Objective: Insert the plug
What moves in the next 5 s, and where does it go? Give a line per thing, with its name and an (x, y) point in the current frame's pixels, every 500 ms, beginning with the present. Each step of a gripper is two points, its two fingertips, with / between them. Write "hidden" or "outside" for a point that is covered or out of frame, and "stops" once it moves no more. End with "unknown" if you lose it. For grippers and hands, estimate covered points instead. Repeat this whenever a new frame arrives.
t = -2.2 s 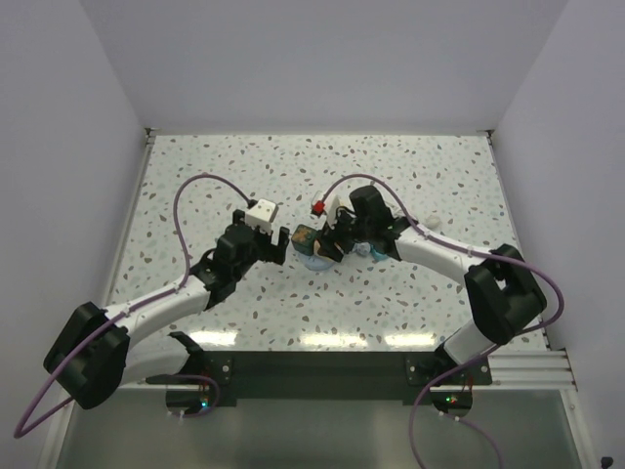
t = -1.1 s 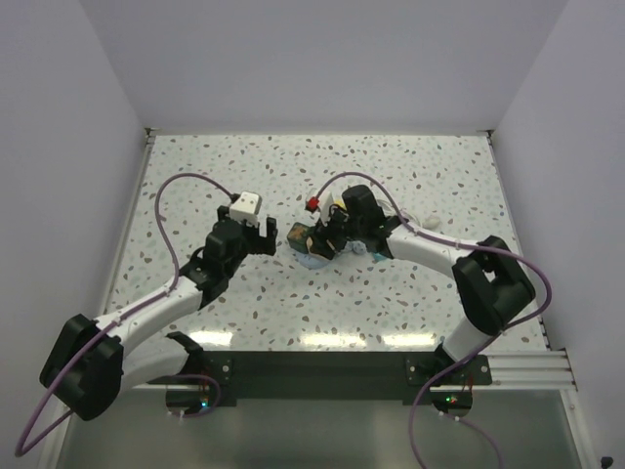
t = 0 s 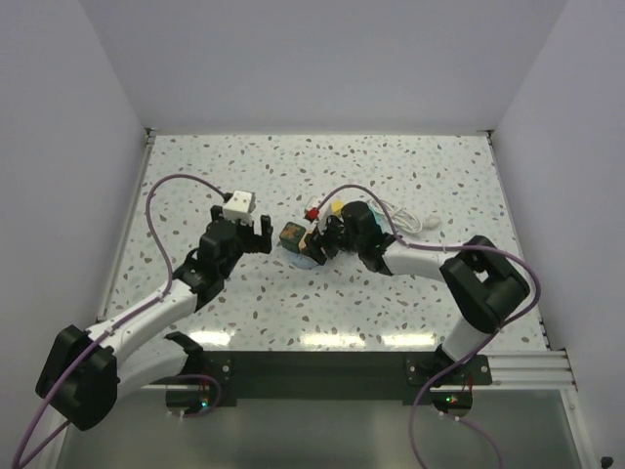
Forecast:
tan cube adapter: (309, 244) (303, 245) (303, 248) (302, 253) (295, 253) (278, 245) (277, 248) stops
dark green cube adapter: (292, 236) (287, 237) (286, 239) (285, 242) (278, 242) (261, 236) stops
round light blue socket: (302, 254) (297, 255) (295, 258) (293, 262) (286, 262) (272, 255) stops
robot's left gripper: (240, 220)/(271, 226) (237, 217)/(269, 223) (239, 219)/(270, 225) (240, 219)/(271, 226) (241, 219)/(272, 226) (236, 212)/(268, 218) (235, 212)/(267, 217) (235, 208)/(268, 213) (237, 208)/(270, 214) (239, 210)/(271, 215) (250, 208)/(280, 218)
robot's right gripper: (302, 252)/(312, 235) (296, 254)/(307, 238) (294, 260)/(307, 244) (294, 264)/(308, 249) (287, 265)/(301, 250) (267, 253)/(281, 239) (269, 264)/(288, 242) (291, 233)/(317, 210) (319, 205)/(345, 192) (322, 212)/(343, 200) (332, 210)/(343, 205)

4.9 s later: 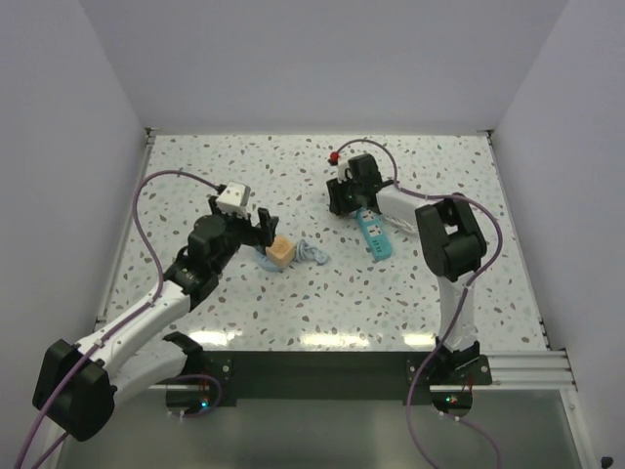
yellow plug: hidden (332, 202) (325, 205) (321, 215) (317, 221) (313, 223) (313, 224) (308, 219) (307, 218) (315, 217) (334, 214)
robot's left gripper: (246, 209)/(277, 217) (274, 216)/(300, 230) (304, 213)/(323, 234) (314, 212)/(329, 236) (324, 215)/(334, 239) (330, 227)/(333, 242) (325, 228)/(331, 242) (314, 219)/(324, 232) (311, 220)/(322, 232) (310, 221)/(322, 233) (306, 219)/(321, 231)
robot's right gripper: (332, 209)/(343, 203) (323, 192)/(332, 188) (319, 200)/(322, 195) (317, 213)/(317, 208) (312, 228)/(311, 216) (308, 231)/(308, 218) (310, 234)/(317, 211) (310, 229)/(326, 209) (306, 224)/(325, 205) (301, 220)/(309, 212) (305, 217)/(313, 209)

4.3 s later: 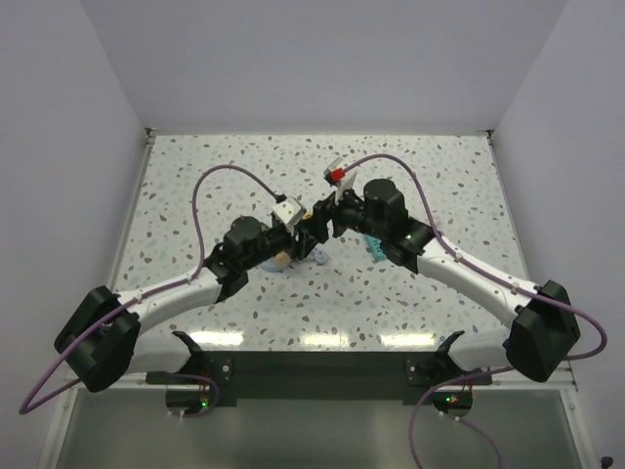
yellow plug: (309, 218) (328, 215) (347, 212) hidden hidden hidden hidden hidden hidden hidden hidden
teal power strip: (374, 234) (374, 234) (374, 234) (374, 234) (374, 234) (374, 234) (374, 234) (373, 236) (360, 244) (350, 256) (348, 262)
coiled white cord: hidden hidden hidden hidden hidden hidden hidden hidden (393, 211) (385, 209) (378, 207)
robot's left gripper: (312, 222)/(324, 234) (308, 220)/(320, 231) (303, 213)/(326, 233) (295, 208)/(319, 227) (288, 206)/(312, 225) stops
robot's right gripper: (300, 223)/(317, 206) (302, 219)/(310, 211) (339, 209)/(347, 204) (362, 213)/(370, 209) (365, 207)/(373, 203) (367, 197)/(375, 194) (366, 198)/(374, 195) (365, 202)/(374, 199) (353, 209)/(362, 205) (338, 228)/(346, 223) (341, 234)/(349, 230)

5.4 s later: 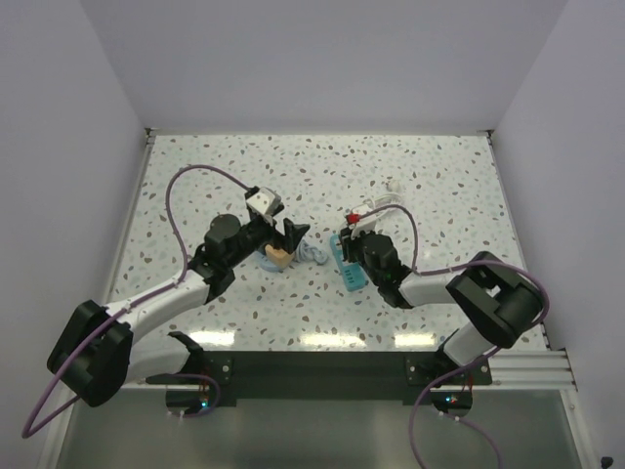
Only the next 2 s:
robot's left gripper: (284, 206)/(308, 225) (282, 205)/(307, 223) (254, 197)/(286, 207) (201, 195)/(236, 191) (193, 197)/(228, 190)
robot's right gripper: (339, 236)/(348, 232) (338, 238)/(347, 235) (323, 233)/(352, 220) (364, 190)/(399, 186) (410, 186)/(446, 193)

